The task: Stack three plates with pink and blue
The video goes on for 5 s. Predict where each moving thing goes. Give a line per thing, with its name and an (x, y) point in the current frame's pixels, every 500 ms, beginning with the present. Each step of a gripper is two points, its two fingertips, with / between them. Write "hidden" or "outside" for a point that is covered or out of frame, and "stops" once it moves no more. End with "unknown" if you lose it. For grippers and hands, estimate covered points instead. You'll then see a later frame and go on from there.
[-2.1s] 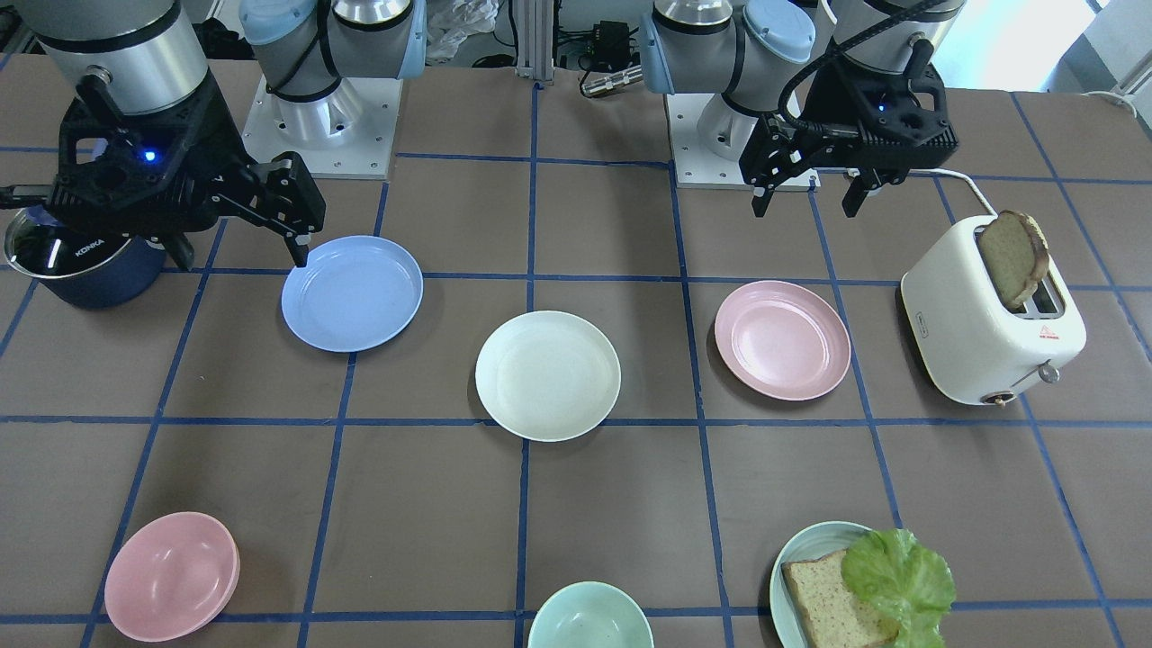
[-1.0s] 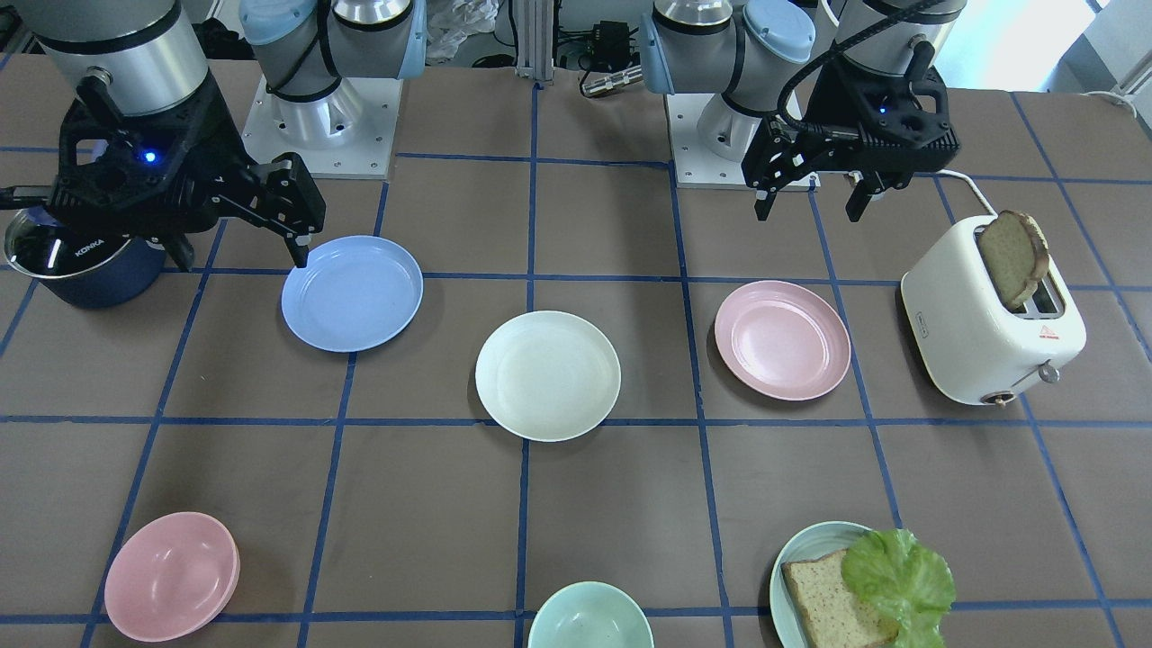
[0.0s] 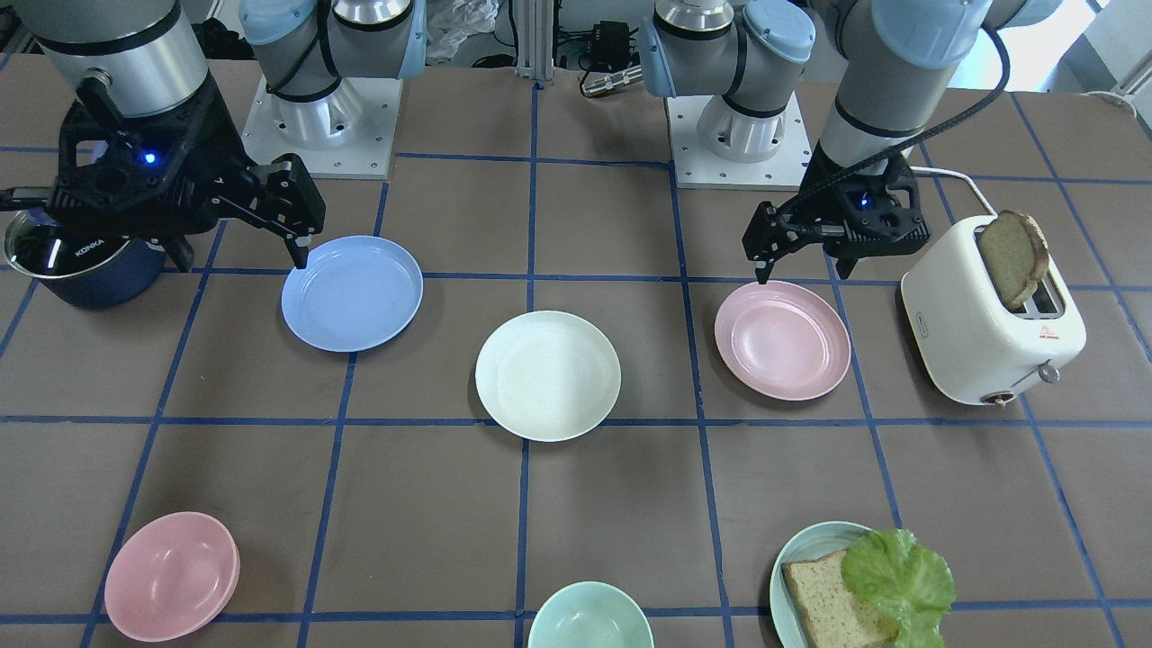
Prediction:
robot's left gripper: (841, 271)/(766, 276) (783, 290)/(724, 294) (751, 303)/(711, 307) (739, 314)/(700, 321) (737, 323)/(702, 331) (728, 332)/(695, 338) (726, 335)/(696, 341) (732, 338)/(704, 342) (725, 344)/(711, 346) (723, 346)/(713, 347) (723, 351)/(721, 351)

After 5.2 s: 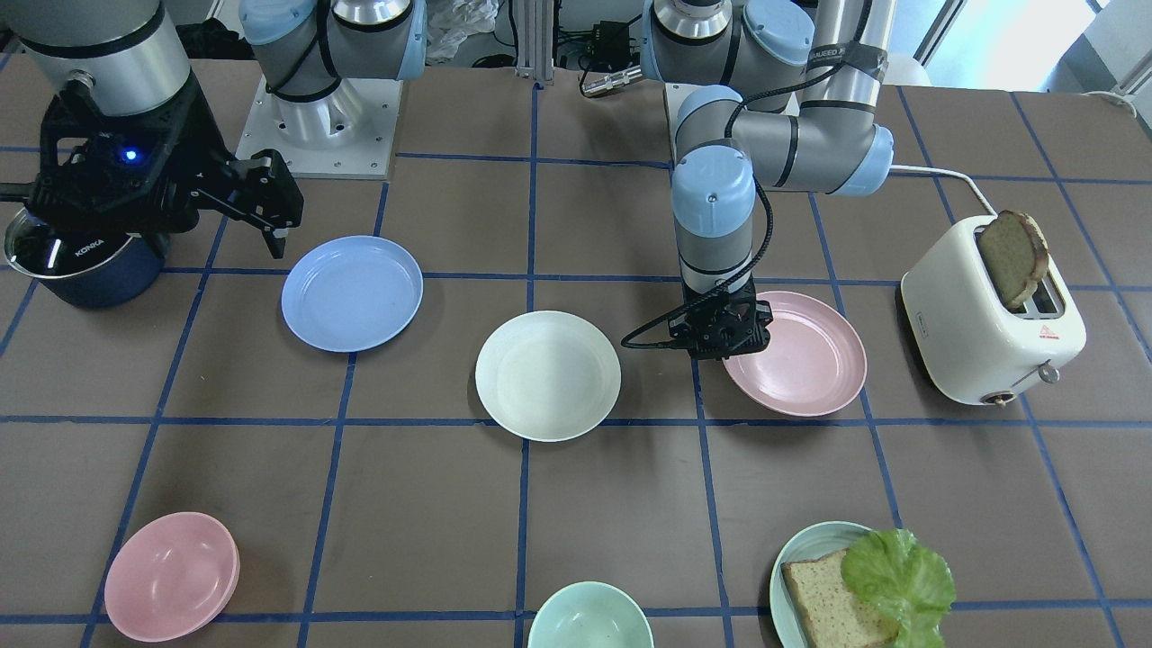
pink plate: (794, 353) (757, 363) (709, 369) (636, 361) (565, 355) (545, 358) (535, 361) (542, 366) (549, 370) stops
blue plate: (353, 293) (353, 293) (353, 293) (353, 293) (353, 293) (353, 293) (351, 294) (344, 295) (338, 297) (322, 302) (303, 308)
robot's left gripper: (724, 356)/(722, 356) (696, 362)/(694, 362) (629, 367)/(627, 367) (557, 363)/(555, 363) (490, 356)/(487, 356) (463, 360)/(461, 361) (465, 360)/(463, 360) (473, 364)/(471, 364) (482, 371)/(480, 371) (488, 369)/(471, 370) (515, 344)/(454, 349)
robot's right gripper: (278, 249)/(173, 249) (229, 247)/(125, 248) (212, 245)/(122, 251) (272, 249)/(199, 254) (305, 260)/(242, 261) (312, 280)/(274, 282) (311, 292)/(286, 293) (296, 293)/(292, 293) (263, 298)/(259, 298) (211, 293)/(208, 294) (191, 299)/(188, 300)

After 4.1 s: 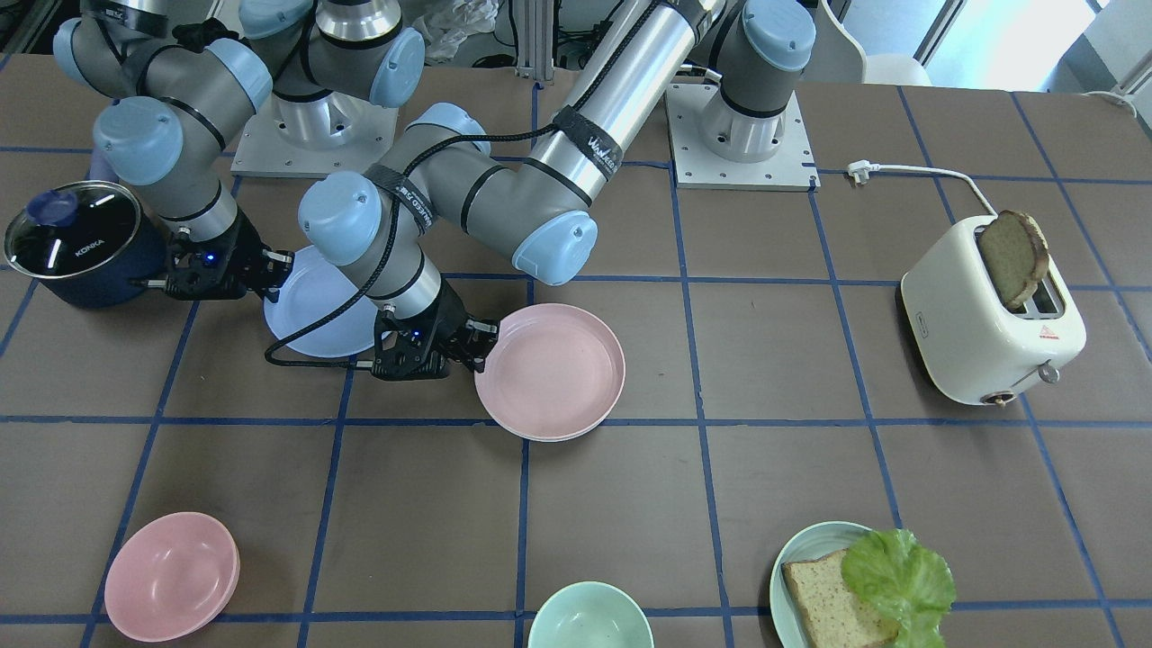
blue plate: (337, 297) (318, 303) (298, 310) (300, 318) (405, 337) (480, 349) (521, 352) (554, 355) stops
robot's left gripper: (482, 371)/(480, 371) (493, 364)/(465, 366) (523, 342)/(458, 347) (598, 333)/(522, 337) (694, 317)/(607, 318) (796, 287)/(702, 288) (837, 283)/(745, 285) (848, 295)/(754, 297) (848, 298)/(753, 299) (845, 304)/(750, 305) (847, 281)/(752, 284)
robot's right gripper: (252, 298)/(248, 298) (203, 296)/(200, 296) (189, 301)/(185, 301) (243, 320)/(240, 320) (360, 341)/(357, 341) (468, 339)/(465, 340) (489, 346)/(485, 347) (505, 358)/(462, 367) (431, 337)/(351, 346) (321, 262)/(230, 266) (316, 231)/(222, 237)

